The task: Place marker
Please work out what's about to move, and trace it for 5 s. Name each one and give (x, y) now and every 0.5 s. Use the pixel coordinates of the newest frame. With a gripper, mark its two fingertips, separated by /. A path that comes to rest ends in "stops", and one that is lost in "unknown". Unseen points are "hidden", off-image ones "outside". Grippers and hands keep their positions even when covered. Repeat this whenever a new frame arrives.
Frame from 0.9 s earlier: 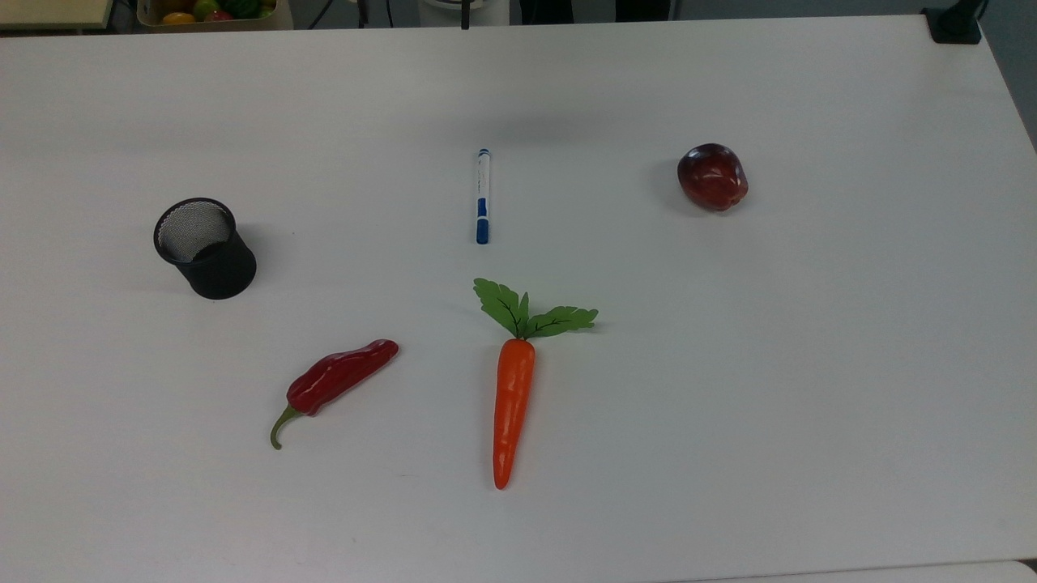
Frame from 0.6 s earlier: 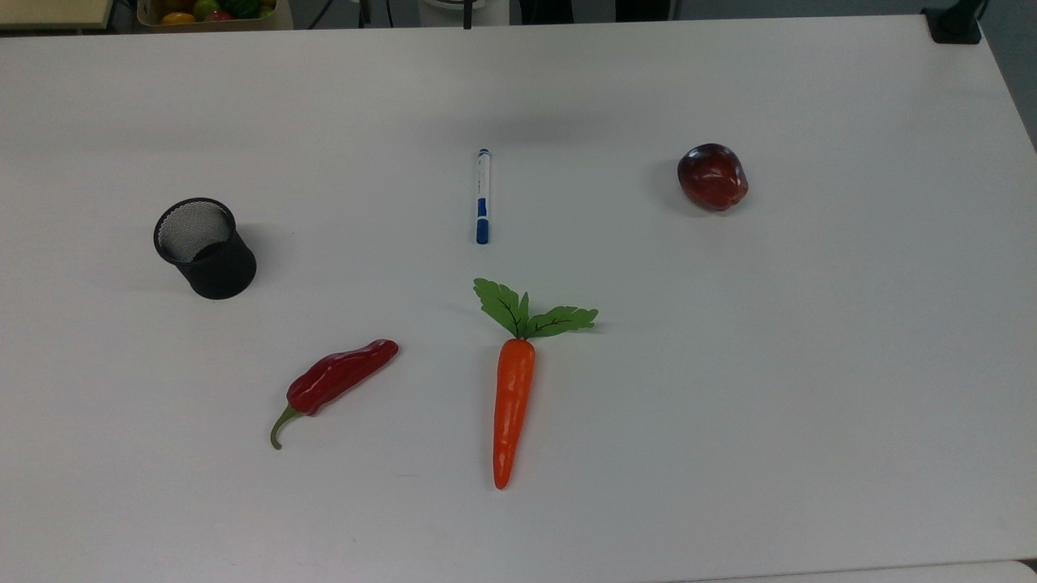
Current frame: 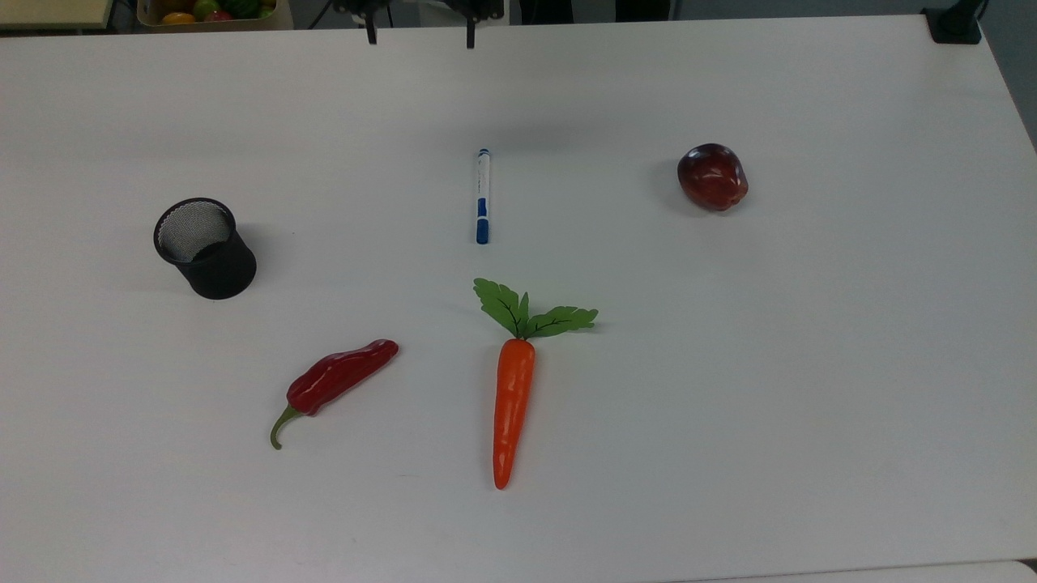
white marker with blue cap: (483, 196) (483, 196) (483, 196) (483, 196) (484, 196) (491, 193) (496, 185) (500, 140) (375, 120) (198, 165) (162, 226)
gripper: (378, 39)/(465, 42) (426, 110)/(502, 107) (451, 184)/(519, 185) (467, 220)/(512, 222) (476, 225)/(503, 226) (482, 225)/(498, 227) (488, 220)/(499, 221) (491, 167)/(504, 169) (370, 143)/(385, 147) (173, 186)/(188, 191) (129, 248)/(144, 253)

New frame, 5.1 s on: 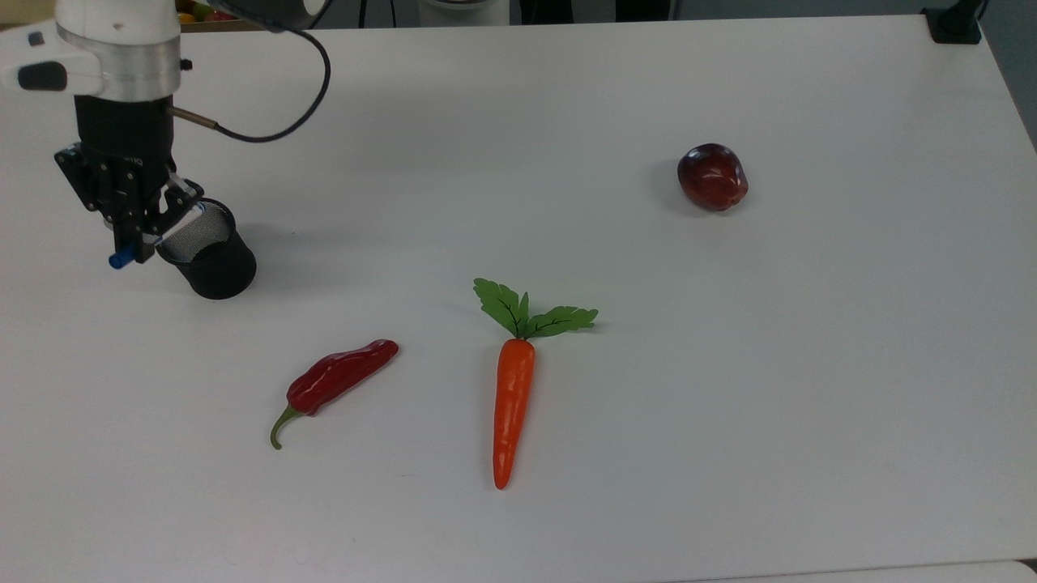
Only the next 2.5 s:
white marker with blue cap: (157, 236) (185, 252) (191, 248) (199, 251) stops
gripper: (132, 254)/(147, 259) (159, 268)/(174, 272) (136, 256)/(183, 273) (140, 249)/(220, 274) (317, 193)/(403, 207) (399, 69)/(487, 72)

